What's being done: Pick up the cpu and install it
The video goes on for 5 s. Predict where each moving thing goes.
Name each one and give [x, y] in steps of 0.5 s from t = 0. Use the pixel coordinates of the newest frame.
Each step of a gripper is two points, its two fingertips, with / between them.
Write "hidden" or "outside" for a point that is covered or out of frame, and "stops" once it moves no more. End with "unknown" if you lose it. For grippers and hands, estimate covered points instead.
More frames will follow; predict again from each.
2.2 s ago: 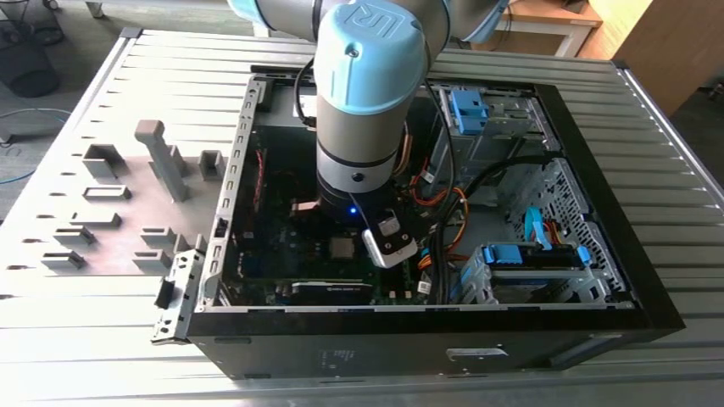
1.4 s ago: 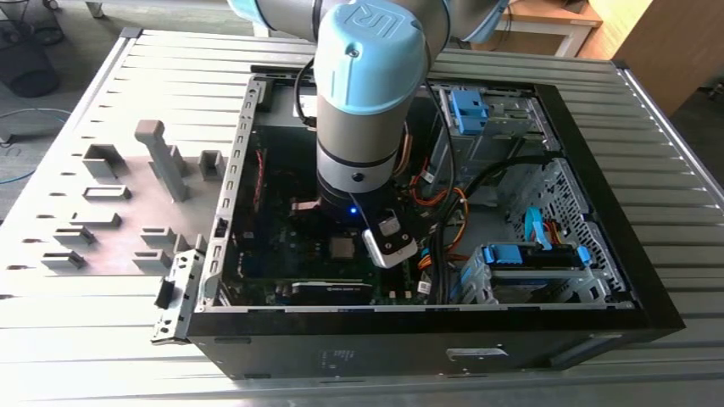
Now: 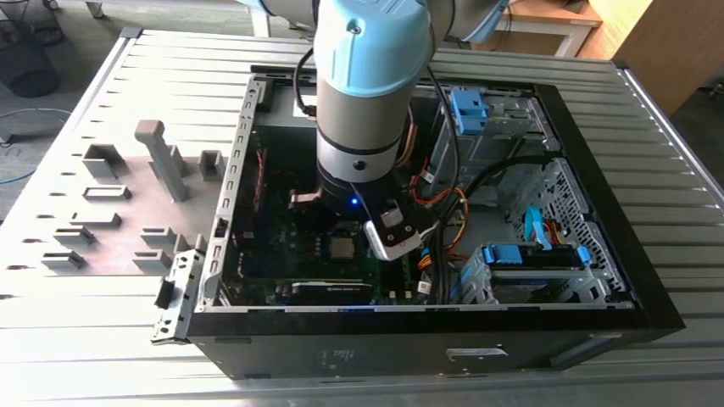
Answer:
gripper: [368, 244]/[330, 244] [368, 244]/[330, 244] [366, 244]/[332, 244] [359, 245]/[340, 245] [352, 245]/[346, 245] [350, 245]/[349, 245] [349, 245]/[349, 245] [347, 245]/[347, 245] [339, 245]/[338, 245] stops

